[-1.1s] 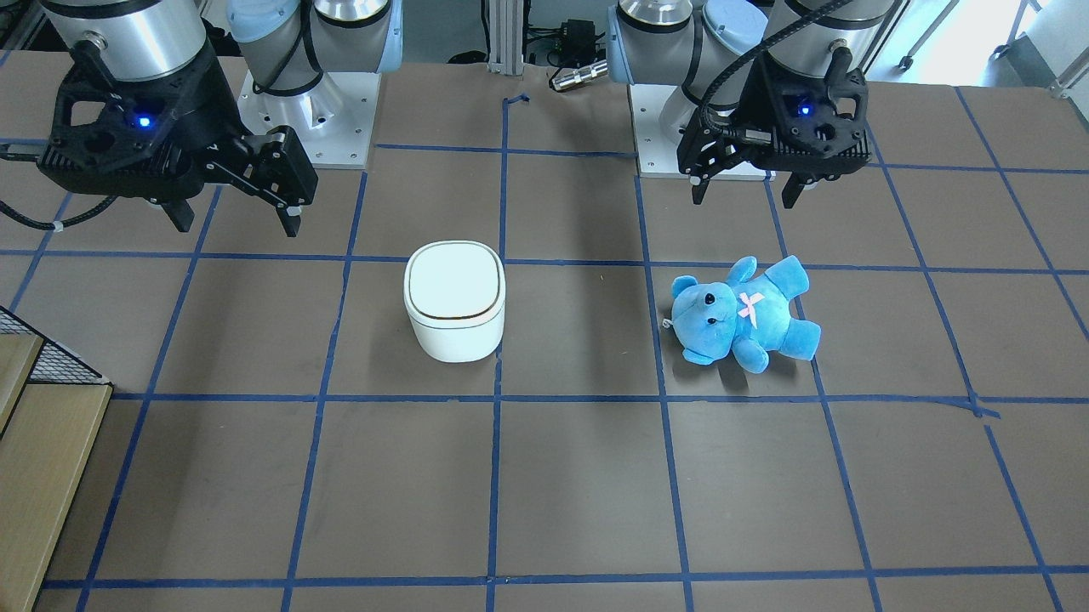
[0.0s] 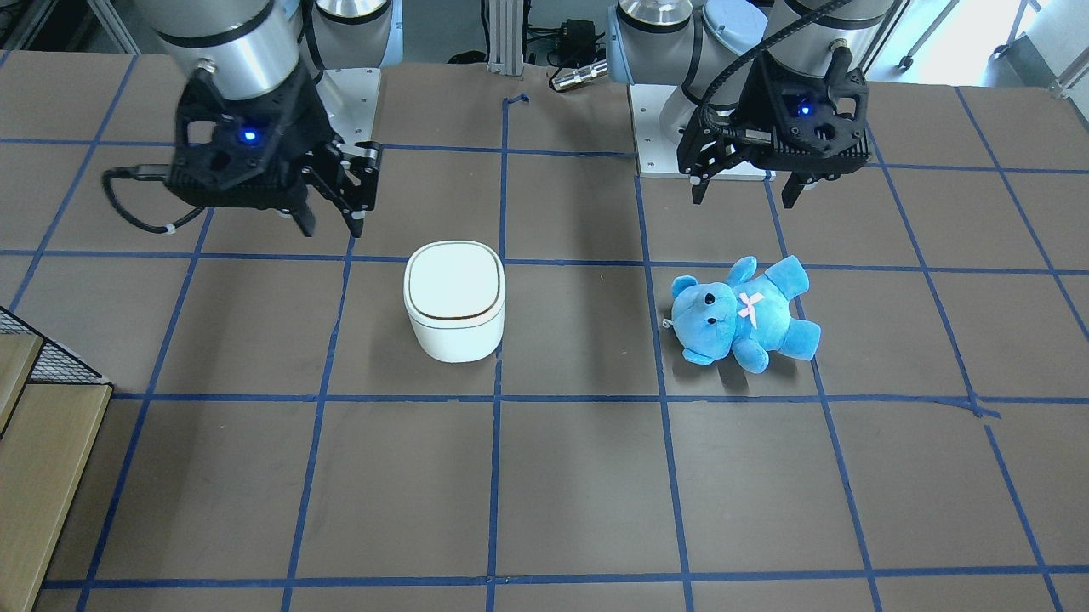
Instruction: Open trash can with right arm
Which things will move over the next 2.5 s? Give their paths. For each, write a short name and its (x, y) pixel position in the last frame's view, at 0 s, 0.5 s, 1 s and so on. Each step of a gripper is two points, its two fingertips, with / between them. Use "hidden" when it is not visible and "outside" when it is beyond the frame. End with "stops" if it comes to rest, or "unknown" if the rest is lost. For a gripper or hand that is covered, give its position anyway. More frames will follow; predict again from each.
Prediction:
white trash can lid: (454, 279) (454, 279) (454, 279) (454, 280) (458, 276) (473, 261)
robot's right gripper: (358, 229)/(308, 228) (421, 257)/(421, 257) (432, 285)/(432, 285) (431, 285)/(431, 285) (433, 285)/(426, 285) (428, 250)/(370, 246)

